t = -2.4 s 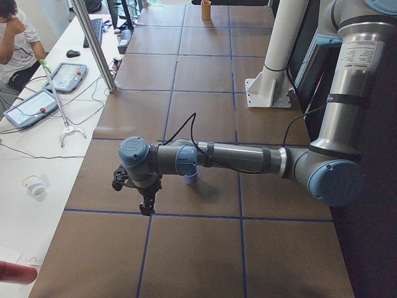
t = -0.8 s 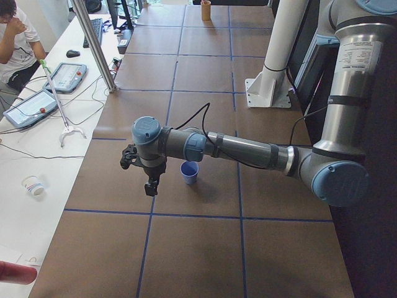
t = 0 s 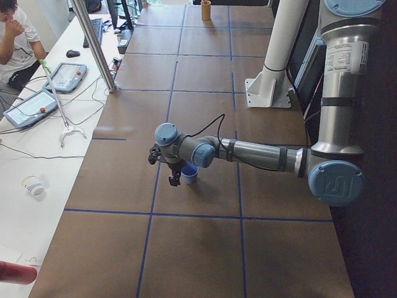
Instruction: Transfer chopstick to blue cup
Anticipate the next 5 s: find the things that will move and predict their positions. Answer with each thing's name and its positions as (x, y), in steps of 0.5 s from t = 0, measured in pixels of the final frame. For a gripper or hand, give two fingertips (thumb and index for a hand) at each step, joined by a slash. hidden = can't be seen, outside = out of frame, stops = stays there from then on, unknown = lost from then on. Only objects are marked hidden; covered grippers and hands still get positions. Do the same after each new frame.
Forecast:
blue cup: (190, 173) (190, 173) (188, 162) (182, 128) (188, 110) (196, 93) (200, 83) stops
left gripper: (173, 186)/(176, 184) (179, 186)/(182, 183) (182, 173)/(185, 170) (177, 135)/(180, 133) (186, 115)/(188, 113) (196, 96)/(197, 95) (202, 86)/(203, 84) (201, 88)/(202, 86) stops
hand on the left: (11, 19)/(13, 16) (19, 26)/(22, 26) (27, 40)/(30, 43) (33, 72)/(37, 73) (34, 75)/(37, 76) (34, 75)/(37, 77) (34, 75)/(38, 76) (35, 72)/(39, 74) (29, 64)/(31, 65) (19, 54)/(18, 55) (10, 44)/(6, 44)

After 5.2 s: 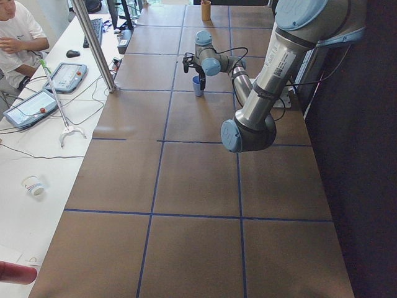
pink chopstick: hidden hidden hidden hidden (189, 6) (186, 14) (182, 30) hidden hidden hidden hidden
left gripper: (202, 91)/(203, 88) (202, 90)/(204, 88) (203, 90)/(204, 88) (203, 90)/(204, 88) (198, 91)/(199, 89) (192, 93)/(194, 91) (186, 94)/(188, 92) (186, 94)/(187, 92) (185, 94)/(187, 92) stops
right gripper: outside outside outside outside outside outside (174, 20)/(177, 20) (181, 29)/(184, 29) (188, 37)/(191, 38) (191, 41)/(194, 42) (191, 42)/(194, 42)
hand on the left: (6, 40)/(1, 40) (5, 38)/(1, 39) (3, 37)/(0, 38) (2, 35)/(0, 37) (5, 37)/(1, 38) (16, 39)/(14, 41) (31, 41)/(36, 46) (35, 45)/(39, 50) (39, 48)/(42, 55) stops

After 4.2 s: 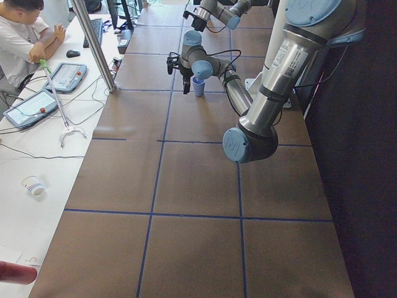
left gripper: (185, 94)/(187, 92) (184, 96)/(186, 94) (183, 97)/(185, 95) (180, 102)/(182, 100) (167, 124)/(169, 122) (155, 151)/(159, 148) (149, 171)/(152, 167) (150, 178)/(153, 175) (151, 184)/(155, 181) (154, 185)/(157, 183) (156, 187)/(160, 184)
right gripper: (191, 41)/(194, 42) (191, 41)/(194, 42) (192, 42)/(194, 42) (190, 40)/(193, 40) (182, 27)/(184, 26) outside outside outside outside outside outside
hand on the left: (41, 50)/(43, 57) (41, 50)/(44, 57) (41, 50)/(44, 57) (42, 50)/(44, 57) (42, 49)/(45, 55) (46, 36)/(49, 37) (47, 29)/(50, 25) (45, 29)/(47, 25) (42, 28)/(44, 24) (39, 24)/(42, 20) (37, 20)/(40, 16)
hand on the right: (55, 27)/(60, 24) (54, 25)/(59, 22) (53, 24)/(58, 20) (53, 22)/(57, 19) (54, 23)/(59, 20) (50, 26)/(56, 23) (46, 27)/(53, 23) (44, 25)/(50, 21) (41, 23)/(47, 19) (40, 21)/(46, 17) (38, 19)/(44, 15)

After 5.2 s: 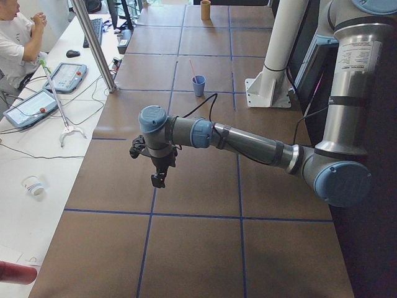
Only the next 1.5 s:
hand on the left: (35, 18)/(39, 14) (37, 26)/(41, 24) (38, 33)/(43, 33) (39, 40)/(45, 40)
hand on the right: (37, 19)/(43, 14) (39, 27)/(45, 25) (40, 35)/(46, 36) (42, 41)/(47, 45)

